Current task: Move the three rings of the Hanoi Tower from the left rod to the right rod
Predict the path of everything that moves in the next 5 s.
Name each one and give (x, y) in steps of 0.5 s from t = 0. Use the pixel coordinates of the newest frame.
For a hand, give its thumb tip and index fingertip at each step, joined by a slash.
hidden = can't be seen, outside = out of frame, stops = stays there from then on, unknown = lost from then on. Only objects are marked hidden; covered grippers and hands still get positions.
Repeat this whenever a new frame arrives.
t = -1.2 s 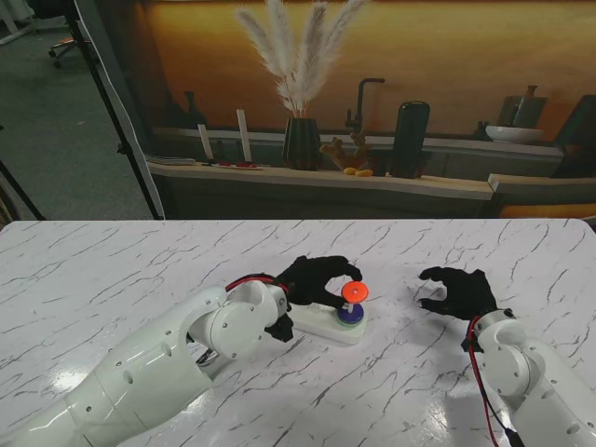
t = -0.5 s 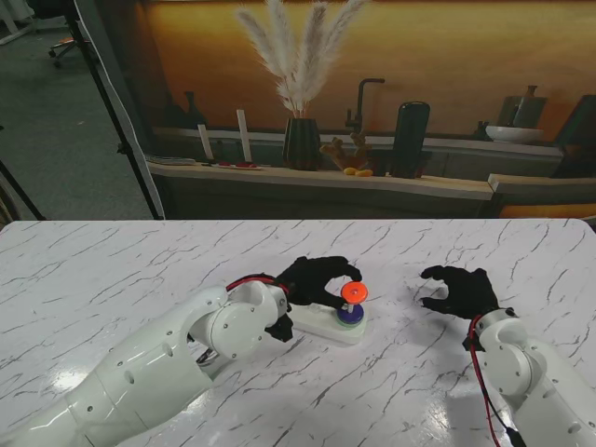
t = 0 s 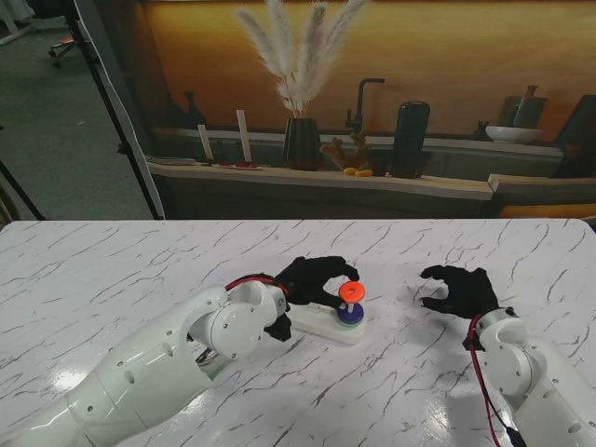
orange ring: (352, 291) (352, 291) (351, 294) (352, 298) (350, 309) stops
left hand: (345, 305)/(357, 279) (346, 305)/(358, 279) (344, 306)/(357, 281) (343, 307)/(358, 277) (340, 314)/(359, 274) (326, 295)/(339, 252) (302, 281)/(308, 240) (268, 269)/(264, 237) (242, 268)/(233, 238) (234, 273)/(224, 243) (236, 272)/(227, 242)
right hand: (420, 301)/(421, 275) (420, 301)/(421, 275) (420, 300)/(421, 275) (420, 300)/(421, 274) (420, 300)/(421, 274) (419, 299)/(420, 272) (416, 293)/(416, 265) (407, 286)/(406, 254) (399, 285)/(396, 251) stops

